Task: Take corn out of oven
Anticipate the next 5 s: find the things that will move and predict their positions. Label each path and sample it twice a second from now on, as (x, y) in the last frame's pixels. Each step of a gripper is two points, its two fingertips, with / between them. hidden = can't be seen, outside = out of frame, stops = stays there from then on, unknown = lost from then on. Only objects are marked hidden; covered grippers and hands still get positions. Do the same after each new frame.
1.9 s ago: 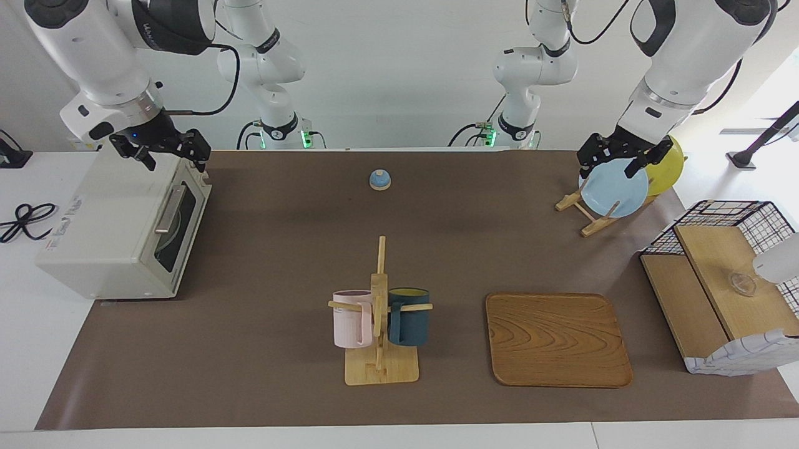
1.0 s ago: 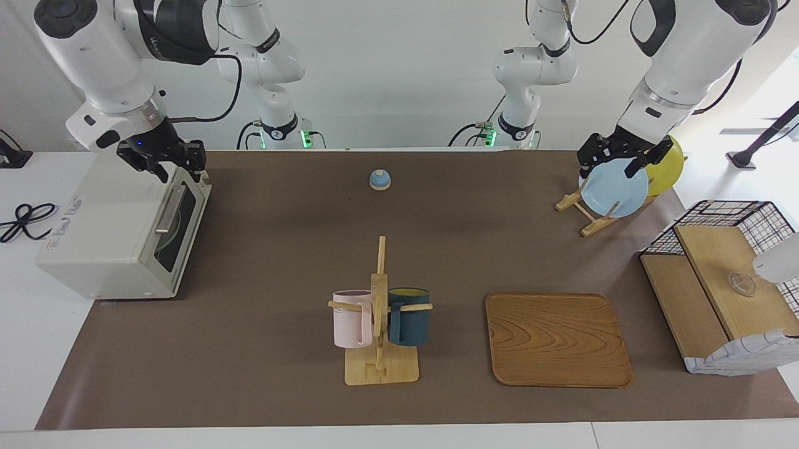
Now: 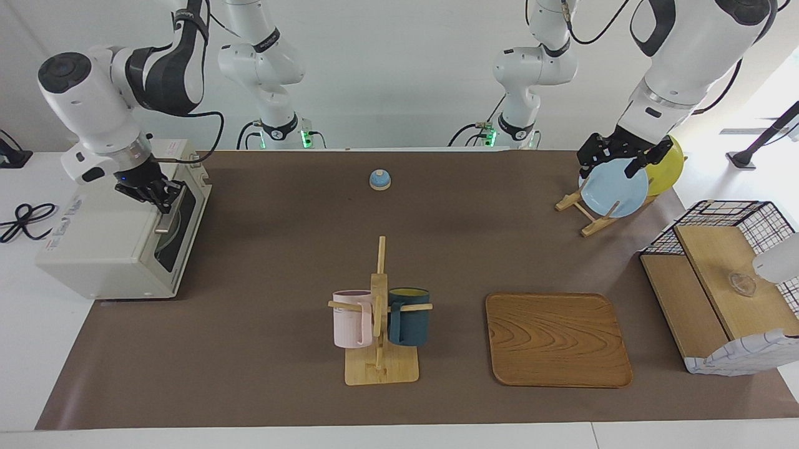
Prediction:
oven door with glass window: (178, 227) (178, 227) (180, 227) (189, 227) (202, 230) (211, 236) (218, 244) stops
yellow corn cob: hidden hidden hidden (161, 226) (161, 226) (166, 226) (174, 228) stops
robot's right gripper: (165, 210)/(166, 210) (168, 211)/(169, 211) (172, 211)/(173, 211) (190, 215)/(190, 215) (226, 230)/(226, 230) (241, 244)/(241, 244) (252, 257)/(253, 257) (253, 263)/(255, 263) (235, 241)/(241, 241) (206, 231)/(216, 232) (209, 234)/(223, 236)

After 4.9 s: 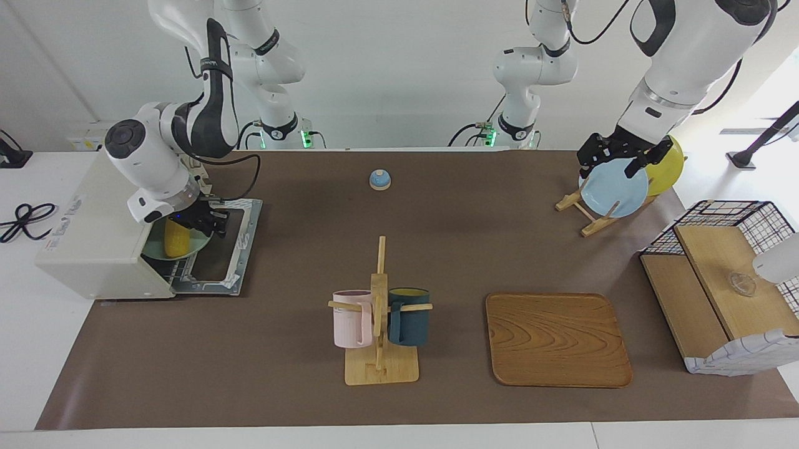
oven door with glass window: (220, 246) (220, 246) (220, 246) (220, 246) (220, 246) (220, 246) (220, 246) (220, 246) (220, 246) (216, 241) (206, 236)
light green plate: (172, 232) (178, 233) (202, 237) (286, 235) (334, 239) (380, 244) stops
yellow corn cob: (176, 228) (184, 229) (202, 233) (271, 231) (320, 234) (368, 238) (378, 246) stops
robot's left gripper: (586, 175)/(628, 174) (586, 175)/(628, 174) (586, 175)/(628, 174) (586, 175)/(628, 174) (586, 175)/(628, 174) (586, 176)/(628, 174) (586, 176)/(628, 175) (546, 177)/(588, 181) (451, 183)/(488, 193) (387, 211)/(421, 219) (372, 242)/(405, 249)
robot's right gripper: (209, 234)/(223, 235) (217, 233)/(220, 233) (237, 230)/(238, 230) (320, 228)/(321, 228) (396, 248)/(397, 248) (411, 245)/(414, 246) (371, 251)/(378, 252) (296, 258)/(296, 258) (258, 259)/(258, 259) (251, 257)/(251, 257) (217, 229)/(217, 229)

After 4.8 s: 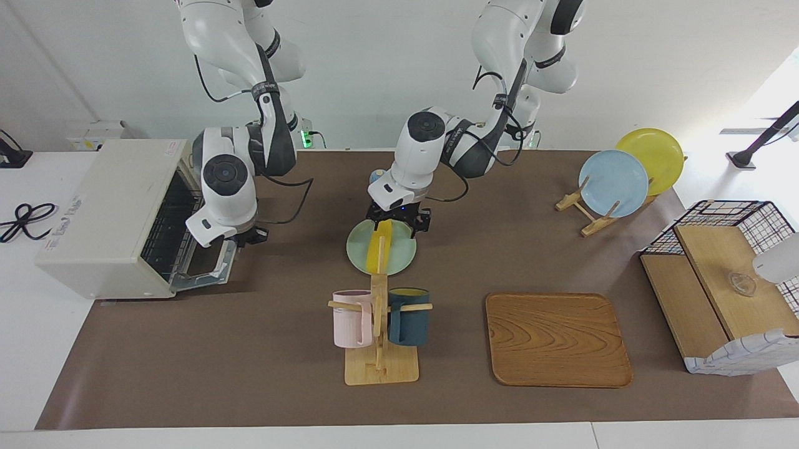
oven door with glass window: (213, 238) (195, 232) (178, 227) stops
yellow corn cob: (380, 246) (380, 246) (380, 246) (389, 248) (425, 255) (528, 286) (552, 327) (556, 338) stops
robot's left gripper: (377, 231)/(410, 238) (370, 244)/(402, 252) (362, 240)/(393, 247) (369, 245)/(388, 249) (409, 248)/(429, 250) (522, 280)/(543, 280) (541, 329)/(561, 327) (544, 338)/(564, 337) (542, 334)/(575, 333) (580, 274)/(619, 273) (603, 177)/(646, 175)
robot's right gripper: (241, 245)/(241, 245) (176, 212)/(177, 212) (168, 181)/(170, 181) (174, 170)/(190, 170) (159, 165)/(204, 166) stops

